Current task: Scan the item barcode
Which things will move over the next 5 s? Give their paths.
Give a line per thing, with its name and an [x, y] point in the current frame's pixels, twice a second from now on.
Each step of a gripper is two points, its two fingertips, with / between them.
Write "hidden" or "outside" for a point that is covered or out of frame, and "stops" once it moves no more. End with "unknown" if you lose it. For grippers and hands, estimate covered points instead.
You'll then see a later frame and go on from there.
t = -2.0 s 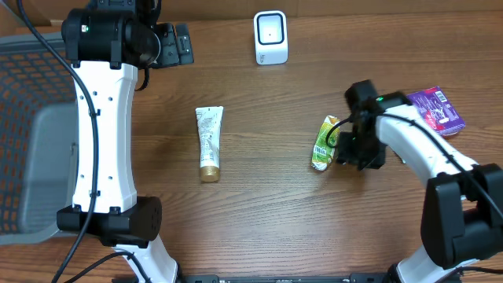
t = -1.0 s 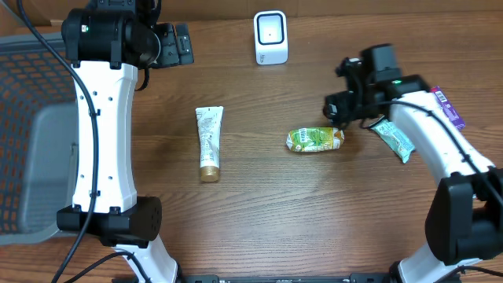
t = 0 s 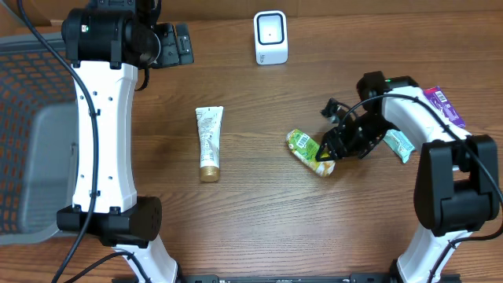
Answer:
green snack packet: [310, 153] [298, 156] [302, 154] [316, 147] [330, 140] [322, 142] [317, 143] [317, 142] [317, 142] [309, 135] [292, 91]
right gripper: [317, 158]/[326, 149] [299, 157]/[307, 147] [298, 156]/[309, 146] [309, 153]/[326, 146] [320, 150]/[342, 146] [308, 155]/[330, 146] [301, 147]/[330, 138] [306, 153]/[332, 147] [311, 151]/[329, 146] [306, 142]/[319, 139] [291, 105]/[298, 101]

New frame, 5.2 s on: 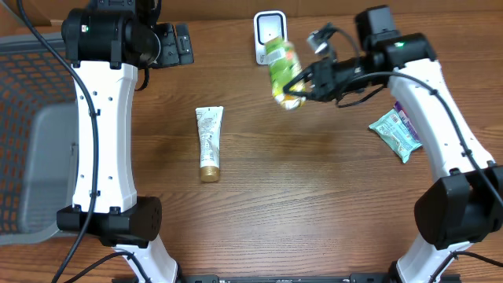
green snack packet: [284, 73] [298, 51] [301, 14] hidden [286, 13] [289, 19] [277, 38] [320, 62] [355, 85] [384, 107] [388, 107]
right gripper: [284, 90]/[289, 86] [296, 69]/[301, 65] [298, 28]/[307, 22] [278, 8]/[289, 3] [283, 19]/[294, 12] [286, 25]/[296, 18] [274, 43]/[285, 36] [313, 71]/[327, 67] [344, 93]/[359, 94] [369, 113]/[385, 120] [324, 85]/[355, 101]

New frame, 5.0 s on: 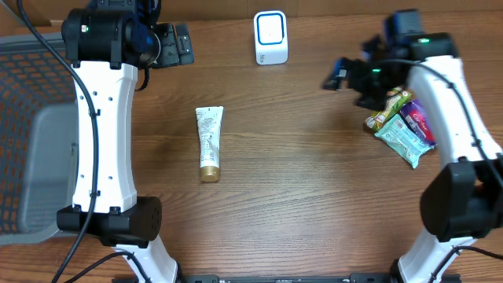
white tube with gold cap: [209, 143] [209, 143] [209, 143] [221, 138] [271, 110] [283, 104] [283, 105] [288, 105] [293, 106] stops
right gripper: [324, 85]/[355, 101] [241, 127]/[256, 116] [203, 154]/[217, 148] [224, 156]/[238, 152] [281, 125]/[294, 116] [293, 96]/[316, 94] [275, 99]/[291, 91] [268, 112]/[275, 96] [272, 109]/[280, 93] [273, 98]/[286, 85] [279, 105]/[290, 89]

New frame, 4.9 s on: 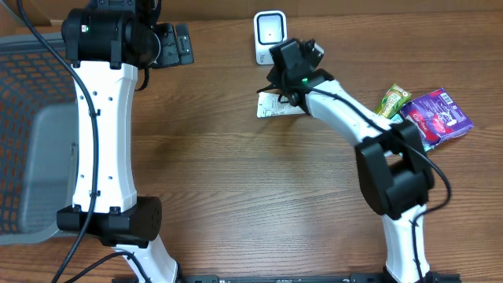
white tube with gold cap: [295, 105] [298, 108] [300, 114] [300, 114] [300, 114] [299, 114] [298, 114] [297, 105] [298, 89] [299, 73] hidden
right gripper: [280, 99]/[292, 83] [281, 119]/[291, 104] [296, 117]/[308, 104] [309, 99]/[316, 85] [298, 117]/[306, 110] [292, 122]/[301, 114] [293, 123]/[301, 116] [296, 116]/[302, 110] [297, 103]/[303, 97] [299, 89]/[304, 84] [300, 66]/[307, 60]

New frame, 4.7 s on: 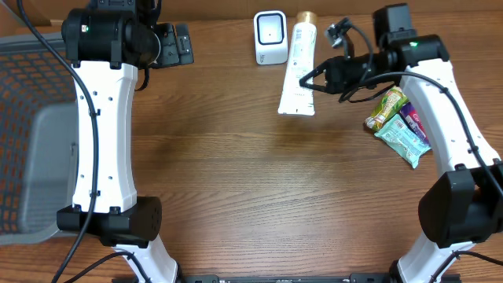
white tube with gold cap: [299, 65] hidden hidden [282, 19] [285, 26] [287, 36] [295, 50] [317, 67] [360, 98] [395, 123] [395, 123]
teal wipes packet: [403, 141] [403, 141] [403, 141] [403, 141] [403, 141] [403, 141] [403, 141] [404, 142] [409, 148] [413, 153] [413, 153]
purple package: [436, 116] [436, 116] [436, 116] [436, 116] [436, 116] [436, 116] [436, 116] [438, 118] [445, 123] [450, 128] [450, 128]
right gripper: [299, 83]/[304, 79] [301, 52]/[310, 45] [294, 37]/[303, 29] [284, 31]/[293, 23] [288, 38]/[297, 30] [290, 47]/[298, 39] [294, 64]/[304, 58] [311, 82]/[325, 81] [351, 91]/[374, 100] [381, 93]/[407, 111] [379, 111]/[405, 116]

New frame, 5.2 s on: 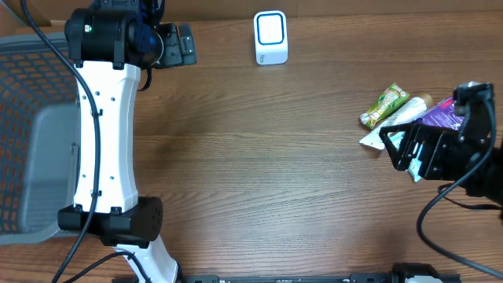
left gripper: [182, 46]/[129, 50] [182, 46]/[129, 50] [182, 46]/[129, 50] [182, 46]/[129, 50] [183, 48]/[129, 51] [186, 46]/[121, 48] [180, 114]/[119, 113] [184, 156]/[131, 155] [189, 166]/[138, 163] stops
right gripper: [381, 130]/[412, 126] [372, 144]/[418, 126] [359, 162]/[405, 147] [358, 166]/[404, 152] stops

